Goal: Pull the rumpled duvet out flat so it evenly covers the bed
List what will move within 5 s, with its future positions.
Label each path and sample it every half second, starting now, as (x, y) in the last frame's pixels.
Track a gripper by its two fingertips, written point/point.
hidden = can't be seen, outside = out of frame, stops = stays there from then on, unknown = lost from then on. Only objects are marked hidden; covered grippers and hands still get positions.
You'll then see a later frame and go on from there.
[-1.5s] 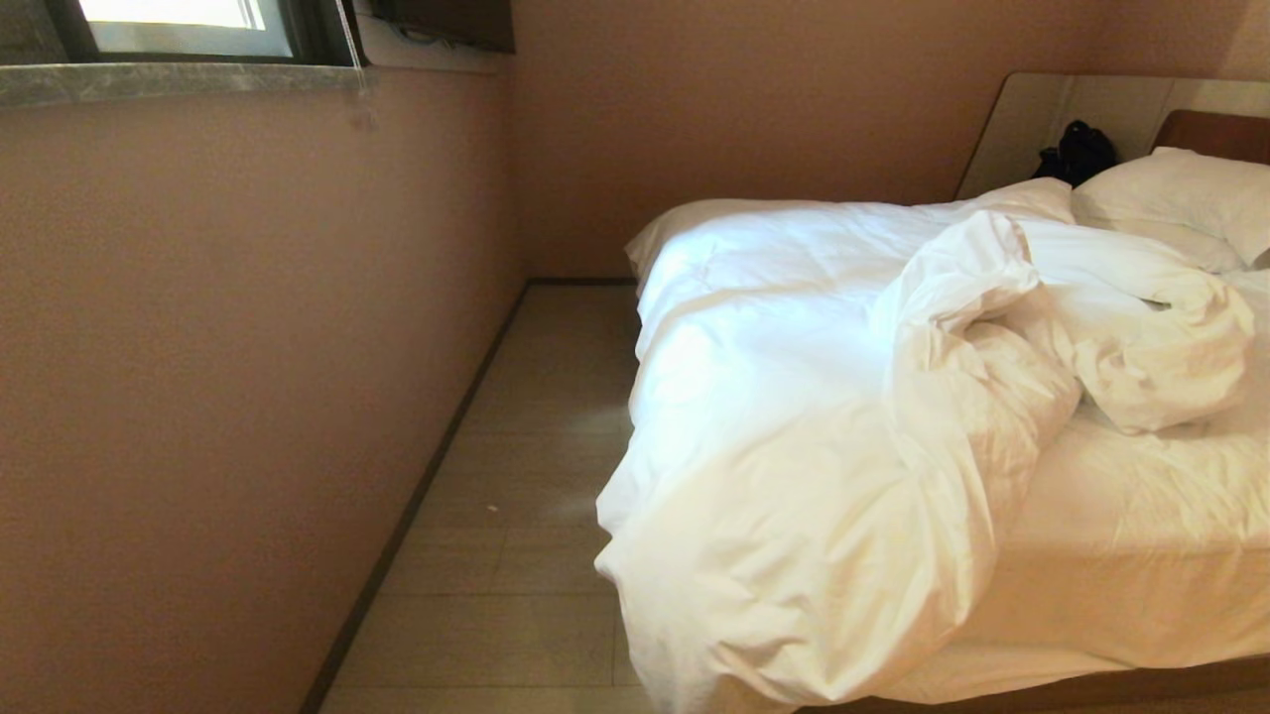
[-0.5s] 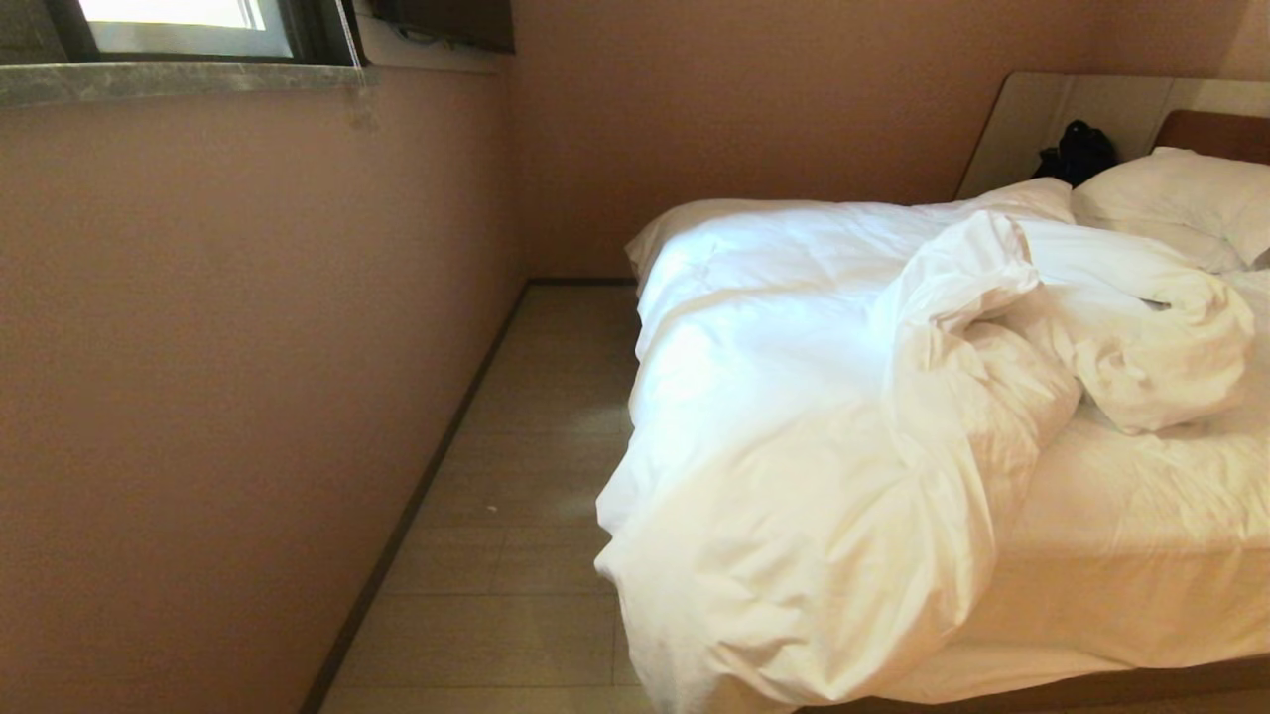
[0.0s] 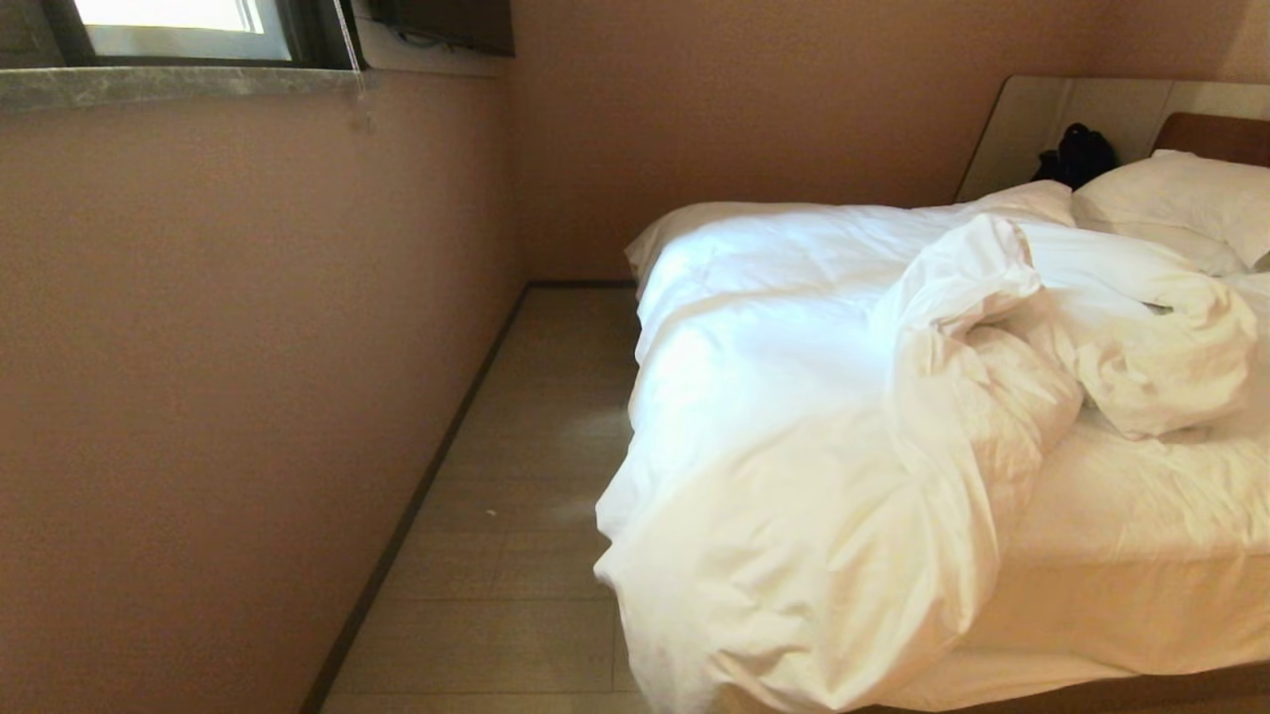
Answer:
white duvet: (883, 416) (894, 430) (905, 443) (907, 444) (870, 444) (807, 442) (746, 442) (678, 440) (603, 438) (545, 437) (487, 435)

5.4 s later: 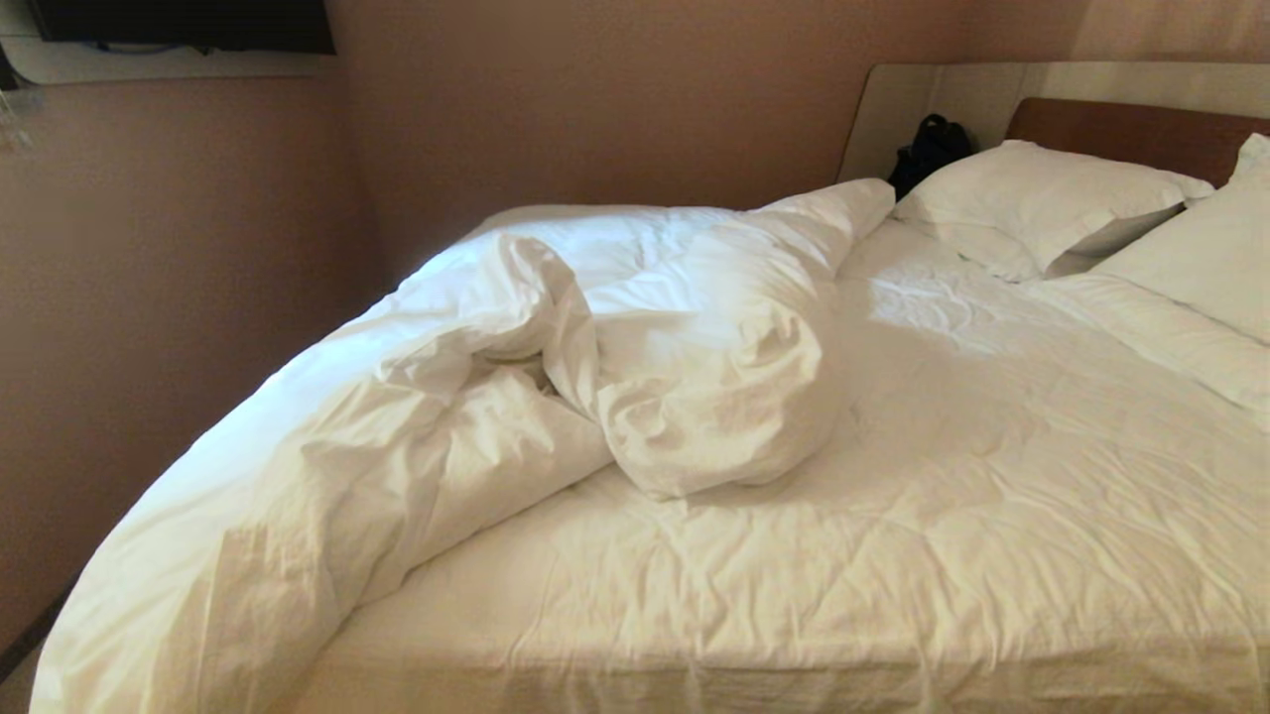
white duvet: (441, 434) (402, 428) (386, 423) stops
robot's right gripper: outside outside outside outside outside outside (1266, 397)/(1266, 397) (910, 275)/(911, 275) (796, 327)/(796, 327) (733, 344)/(734, 344) (682, 371)/(716, 369)

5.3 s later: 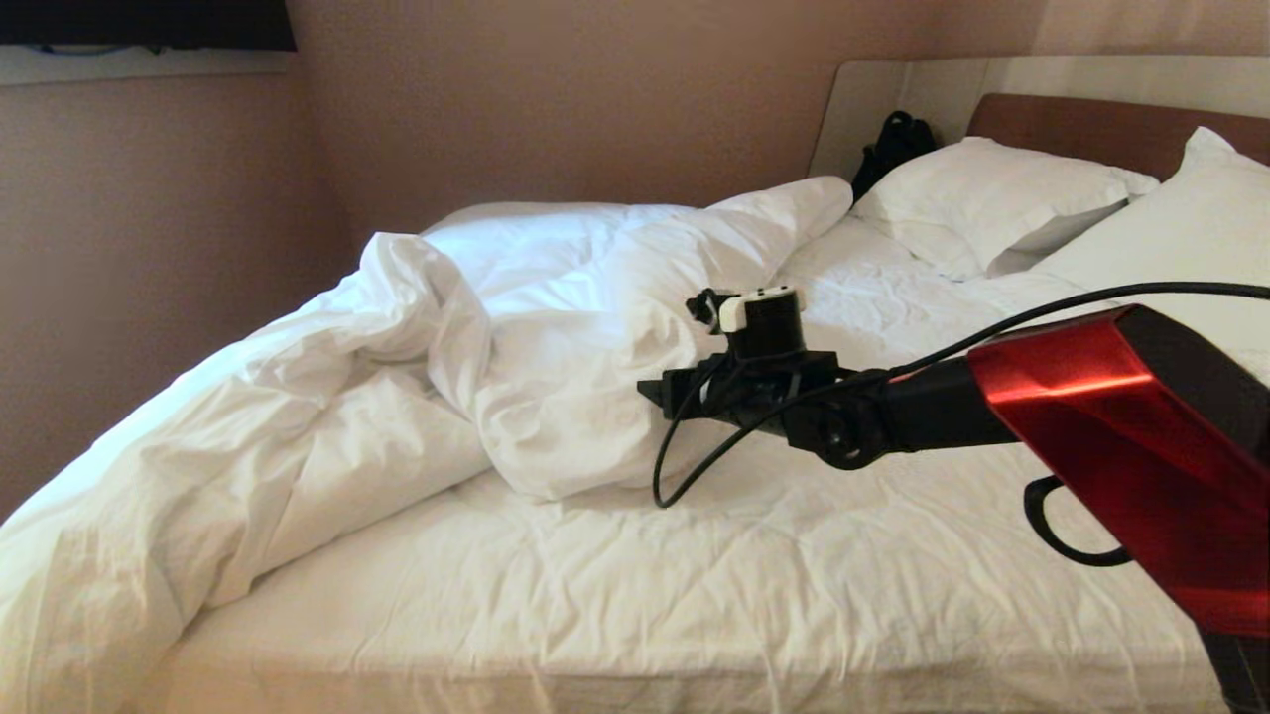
white duvet: (385, 422) (385, 422) (386, 422) (390, 422) (412, 419) (448, 413) (549, 417) (607, 432) (632, 454) (654, 473) (662, 477)
robot's right gripper: (640, 385)/(692, 379) (630, 404)/(689, 397) (654, 419)/(683, 415) (693, 375)/(693, 375) (769, 386)/(769, 386) (934, 334)/(934, 334) (1167, 310)/(1168, 310) outside outside outside outside

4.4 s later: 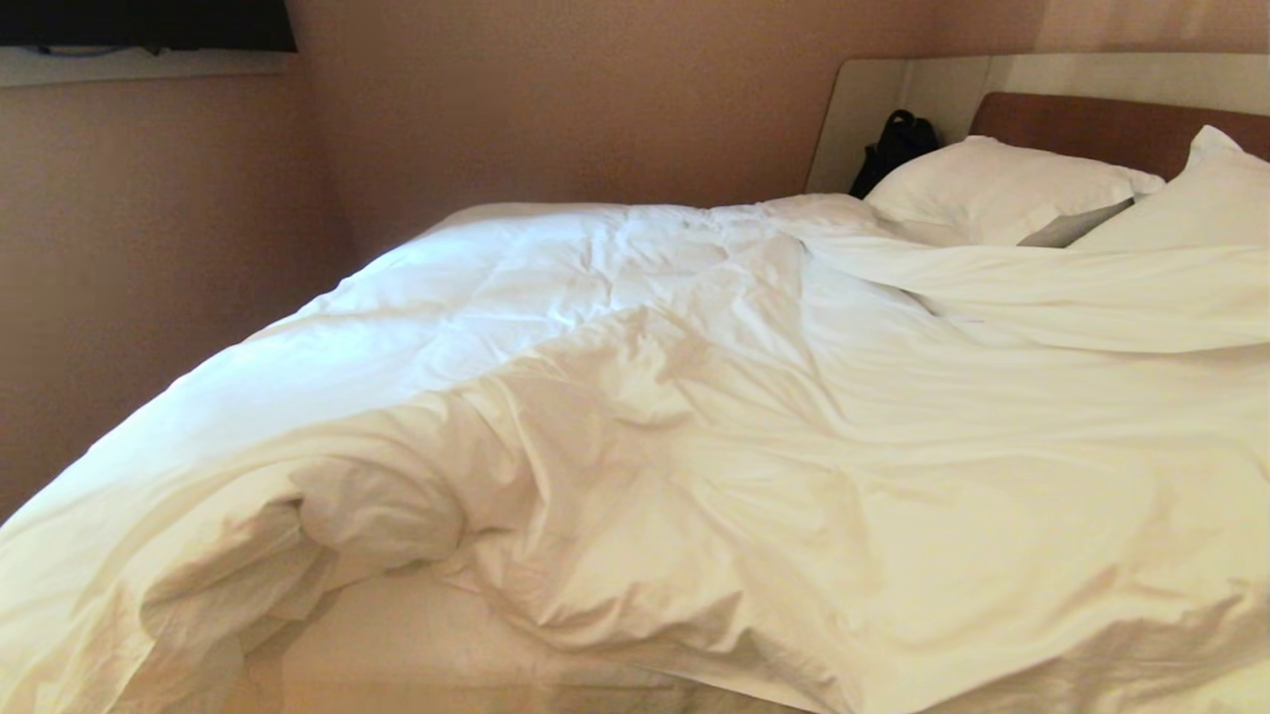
robot's right gripper: outside outside outside outside outside (1209, 289)/(1236, 322) (1095, 395)/(1096, 395) (1126, 421)/(1126, 421) (1165, 406)/(1165, 406) (1122, 393)/(1123, 393) (1095, 407)/(1095, 408)

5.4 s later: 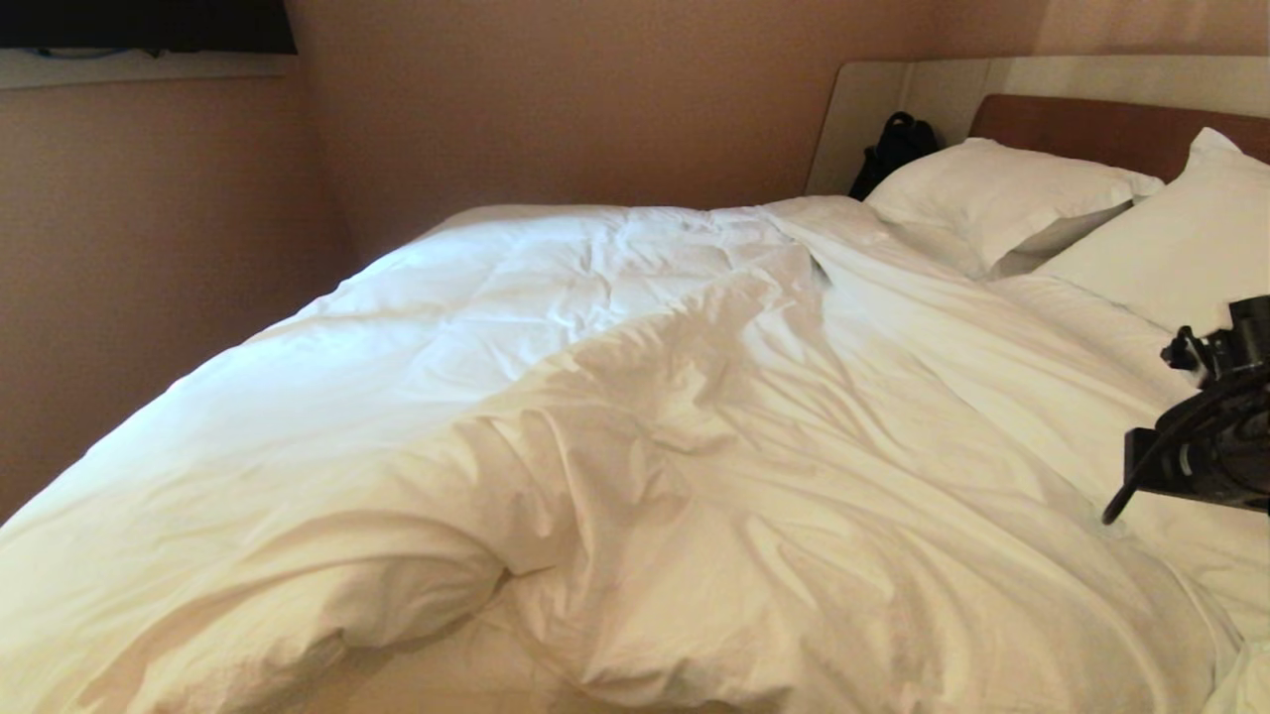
robot's right gripper: (1149, 482)/(1149, 482) (1260, 562)/(1261, 562) outside (1236, 551)/(1237, 551) (1237, 570)/outside (1243, 607)/outside (1212, 622)/outside (1183, 654)/outside (1244, 596)/outside outside outside

